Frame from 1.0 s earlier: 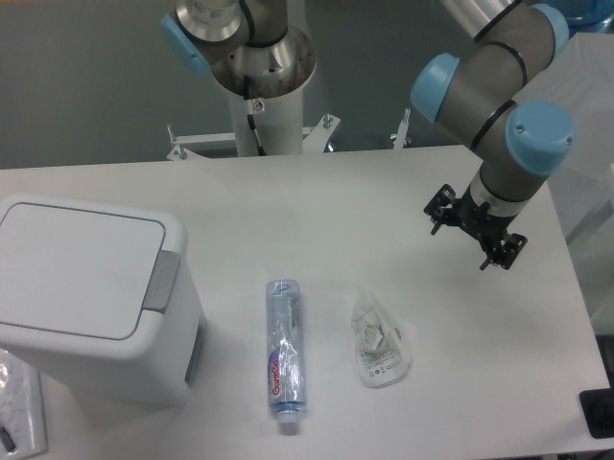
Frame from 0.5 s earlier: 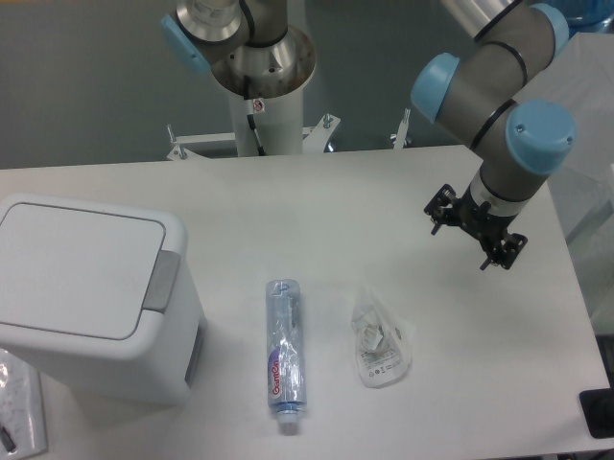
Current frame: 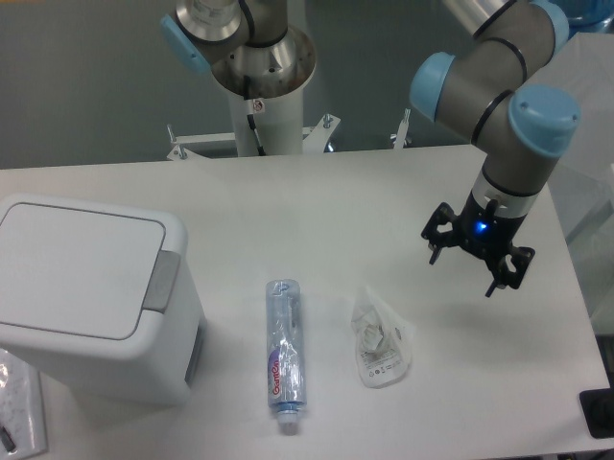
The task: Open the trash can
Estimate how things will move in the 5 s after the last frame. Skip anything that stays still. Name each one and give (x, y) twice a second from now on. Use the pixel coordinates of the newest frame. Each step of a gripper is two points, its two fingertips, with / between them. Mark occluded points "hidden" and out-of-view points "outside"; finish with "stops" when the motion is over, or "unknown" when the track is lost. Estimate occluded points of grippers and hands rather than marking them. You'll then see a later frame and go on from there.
white trash can lid: (77, 270) (77, 270) (77, 270) (77, 270) (77, 270) (77, 270) (69, 262) (21, 237) (8, 230) stops
gripper: (490, 293)/(438, 263) (445, 327)/(385, 303) (399, 365)/(328, 345) (292, 362)/(217, 331) (262, 313)/(189, 285) (235, 313)/(166, 284) (233, 314)/(165, 287) (234, 314)/(165, 287) (244, 323)/(169, 293) (340, 337)/(260, 311) (384, 358)/(312, 329)

